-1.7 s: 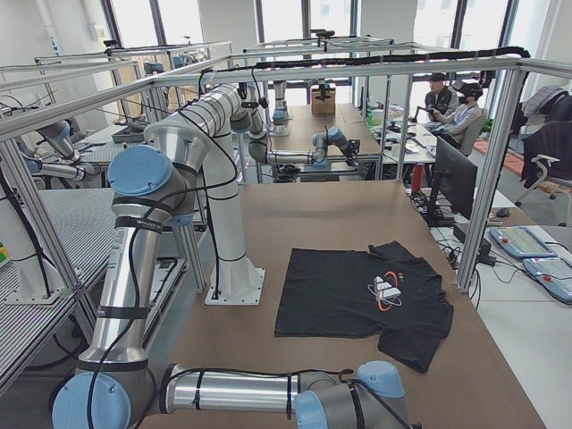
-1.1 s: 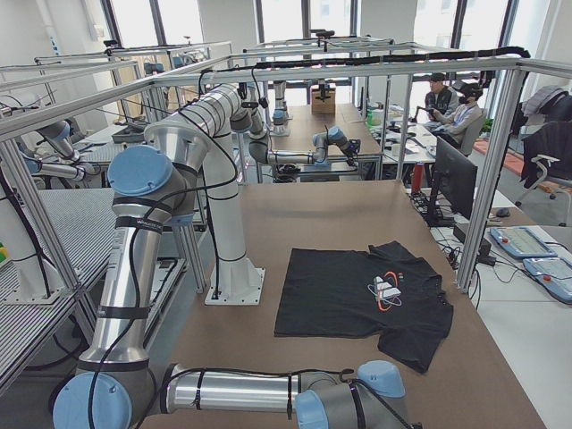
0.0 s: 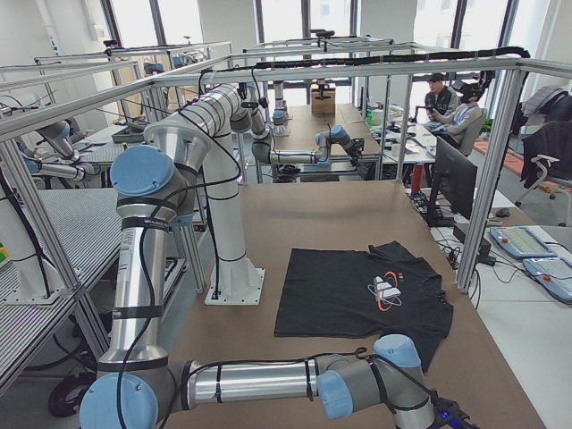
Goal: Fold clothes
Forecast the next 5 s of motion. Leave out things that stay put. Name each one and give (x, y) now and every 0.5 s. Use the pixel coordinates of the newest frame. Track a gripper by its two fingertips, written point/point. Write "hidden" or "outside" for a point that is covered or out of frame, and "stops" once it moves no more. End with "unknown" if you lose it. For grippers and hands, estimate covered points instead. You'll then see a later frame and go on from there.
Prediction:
left gripper: (359, 169)/(357, 168) (370, 186)/(367, 185) (380, 203)/(378, 202) (388, 213)/(386, 212) (391, 216)/(389, 214) stops
right gripper: outside outside (437, 402)/(429, 405) (430, 387)/(423, 390) (423, 380)/(416, 382) (415, 374)/(409, 375) (410, 371)/(404, 372) (407, 366)/(402, 367) (405, 357)/(401, 357) (405, 328)/(401, 328) (404, 304)/(401, 304)

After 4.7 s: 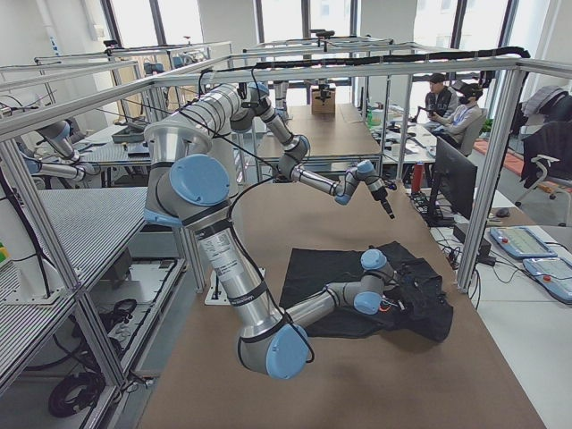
left gripper: (393, 218)/(391, 217) (392, 219)/(390, 217) (391, 221)/(389, 220) (390, 224)/(388, 223) (389, 232)/(387, 231) (387, 242)/(385, 239) (385, 248)/(383, 246) stops
right gripper: (405, 311)/(402, 311) (403, 299)/(400, 299) (403, 299)/(400, 299) (404, 303)/(401, 302) (405, 304)/(401, 303) stops

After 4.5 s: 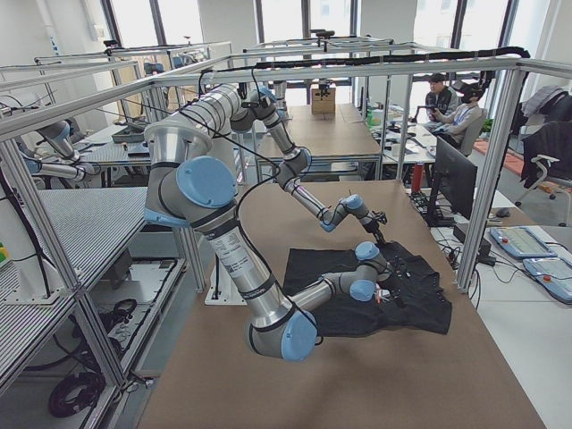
left gripper: (384, 246)/(382, 245) (385, 247)/(383, 246) (386, 248)/(384, 247) (387, 250)/(385, 249) (388, 252)/(386, 252) (389, 255)/(387, 254) (387, 255)/(385, 254) (387, 254)/(386, 253) (388, 254)/(386, 253) (390, 255)/(388, 254) (392, 257)/(389, 255)

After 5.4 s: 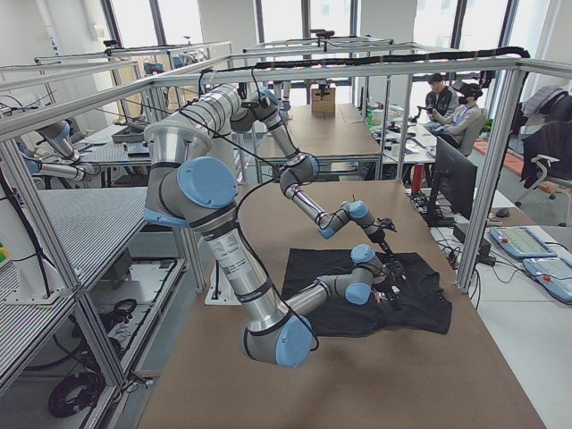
left gripper: (393, 258)/(391, 256) (387, 254)/(384, 252) (381, 249)/(378, 248) (367, 238)/(362, 236) (348, 228)/(341, 226) (338, 230)/(331, 229) (328, 233)/(321, 233) stops
right gripper: (399, 309)/(394, 308) (395, 307)/(390, 306) (391, 305)/(385, 304) (378, 306)/(372, 305) (356, 314)/(349, 313) (339, 326)/(332, 325) (322, 338)/(314, 336) (308, 340)/(300, 338) (293, 340)/(286, 338) (282, 340)/(276, 337) (282, 339)/(277, 336)

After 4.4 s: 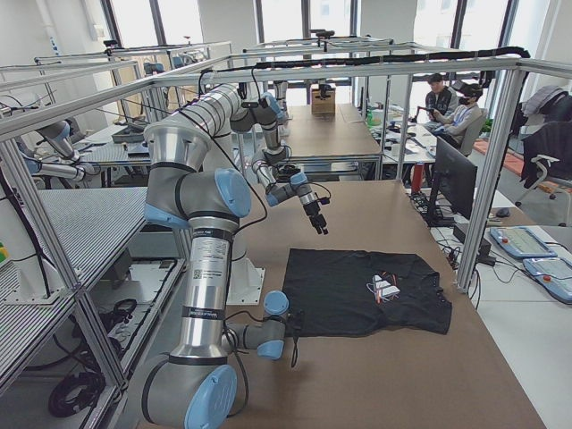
black printed T-shirt: (365, 292) (365, 292) (365, 292) (365, 292) (365, 292) (365, 292) (365, 292) (365, 292) (363, 290) (361, 288) (355, 286)
left gripper: (327, 233)/(320, 233) (325, 235)/(318, 234) (323, 236)/(317, 235) (318, 238)/(313, 237) (310, 243)/(305, 241) (301, 247)/(297, 245) (297, 248)/(294, 247) (294, 248)/(292, 247) (292, 242)/(291, 241) (291, 234)/(289, 234) (288, 226)/(286, 226)
right gripper: (282, 340)/(276, 338) (282, 339)/(277, 336) (282, 338)/(277, 335) (281, 337)/(277, 334) (281, 336)/(278, 334) (281, 335)/(278, 334) (281, 335)/(278, 334) (281, 335)/(278, 334) (280, 330)/(277, 330) (279, 325)/(276, 324) (276, 320)/(273, 319)

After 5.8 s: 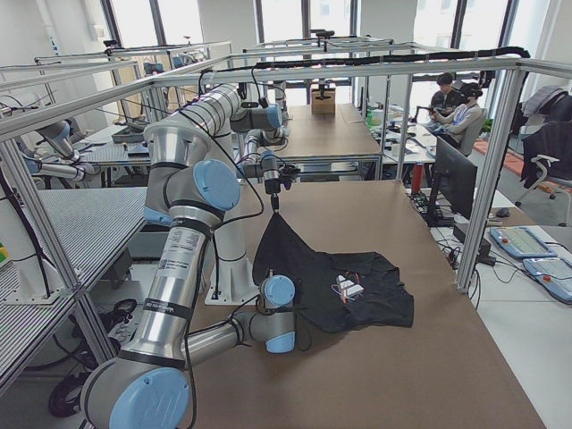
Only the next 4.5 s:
black printed T-shirt: (331, 284) (338, 284) (345, 285) (351, 286) (353, 286) (355, 286) (358, 286) (360, 286) stops
left gripper: (277, 212)/(275, 212) (286, 209)/(284, 209) (296, 208)/(294, 208) (309, 209)/(307, 209) (321, 212)/(319, 212) (334, 216)/(332, 216) (346, 219)/(344, 219) (356, 222)/(354, 222) (364, 225)/(362, 225) (367, 225)/(366, 225)
right gripper: (266, 313)/(264, 312) (287, 310)/(285, 309) (307, 305)/(305, 304) (325, 297)/(322, 296) (342, 297)/(340, 296) (360, 297)/(357, 296) (377, 297)/(375, 296) (390, 303)/(387, 302) (398, 305)/(395, 305) (401, 305)/(398, 304)

